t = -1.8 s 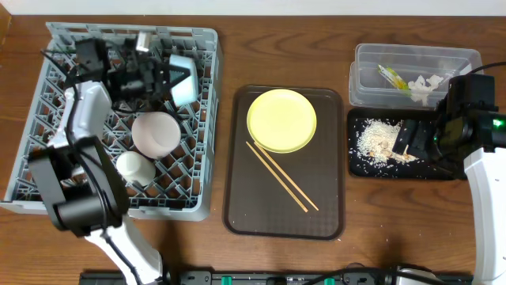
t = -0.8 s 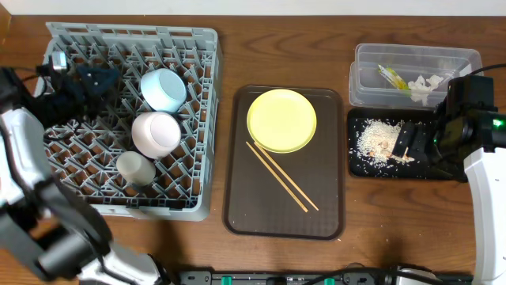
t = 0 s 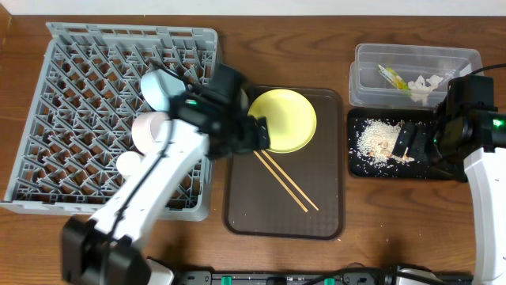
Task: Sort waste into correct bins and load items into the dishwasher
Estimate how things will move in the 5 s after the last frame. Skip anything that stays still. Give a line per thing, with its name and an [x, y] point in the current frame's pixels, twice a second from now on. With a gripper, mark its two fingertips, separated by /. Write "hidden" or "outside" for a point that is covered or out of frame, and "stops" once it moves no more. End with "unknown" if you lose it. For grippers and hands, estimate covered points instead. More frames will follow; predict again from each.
wooden chopstick: [277, 177] [277, 177] [276, 178] [273, 178] [268, 178] [259, 169] [232, 142] [198, 133] [195, 149] stops
yellow plate: [281, 120] [281, 120] [281, 120] [283, 120] [287, 119] [290, 119] [290, 119] [290, 119] [290, 119] [290, 119] [295, 119]
robot's left gripper: [233, 151]/[269, 145] [250, 180]/[282, 177] [250, 184]/[279, 180] [261, 184]/[282, 180] [265, 187]/[275, 185] [255, 177]/[257, 176] [226, 135]/[228, 135] [192, 130]/[199, 131] [205, 133]/[225, 133] [261, 151]/[283, 152] [273, 178]/[295, 179]

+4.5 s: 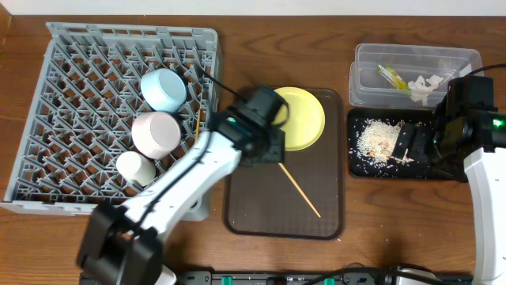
wooden chopstick: [292, 180] [283, 178] [275, 177] [266, 176] [233, 152] [199, 129] [193, 153] stops
yellow plate: [290, 119] [295, 119] [300, 119] [305, 120] [305, 120] [305, 120] [305, 120] [305, 120] [292, 123] [278, 127] [265, 131]
robot's left gripper: [259, 149]/[281, 151] [273, 178]/[295, 178] [276, 183]/[279, 183] [264, 168]/[266, 168] [205, 119]/[207, 119] [189, 124]/[201, 125] [234, 104]/[258, 112] [303, 137]/[318, 157] [283, 163]/[290, 173] [285, 164]/[293, 171] [281, 160]/[284, 163]

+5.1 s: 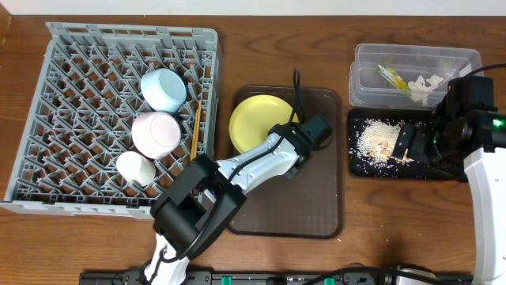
yellow plate: [263, 127] [253, 113] [241, 97] [226, 80] [215, 83] [200, 90] [202, 91] stops
robot's left gripper: [277, 156]/[278, 158] [266, 149]/[266, 150] [263, 126]/[264, 127] [246, 101]/[247, 102] [234, 90]/[236, 91] [196, 78]/[202, 79] [176, 81]/[194, 82] [156, 132]/[178, 131] stops
robot's right gripper: [397, 150]/[440, 167] [397, 150]/[440, 167] [397, 150]/[440, 167] [397, 151]/[440, 168] [397, 152]/[440, 169] [397, 152]/[440, 169] [395, 148]/[429, 160] [346, 120]/[348, 119] [319, 130]/[319, 130] [327, 142]/[327, 142] [339, 140]/[339, 140]

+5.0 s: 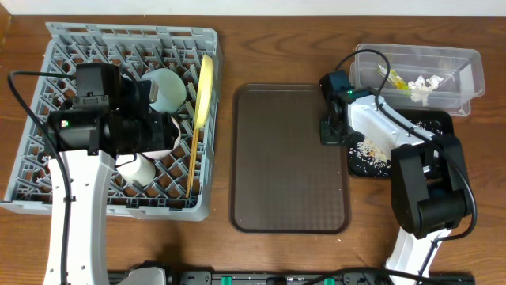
robot's left gripper: [153, 134]/[175, 133] [149, 129]/[179, 127] [162, 144]/[198, 146] [149, 158]/[189, 164] [141, 184]/[184, 192] stops
robot's right gripper: [339, 140]/[339, 140] [338, 123]/[358, 124] [372, 125]/[412, 134] [382, 131]/[426, 139] [394, 172]/[441, 181] [392, 187]/[439, 197] [388, 165]/[434, 169] [372, 160]/[414, 159] [365, 165]/[408, 160] stops

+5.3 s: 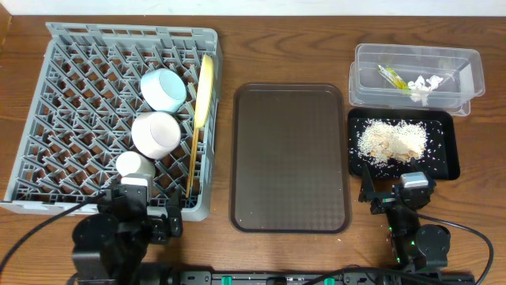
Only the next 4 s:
robot's left gripper: [134, 186]/[178, 191] [144, 164]/[183, 165] stops

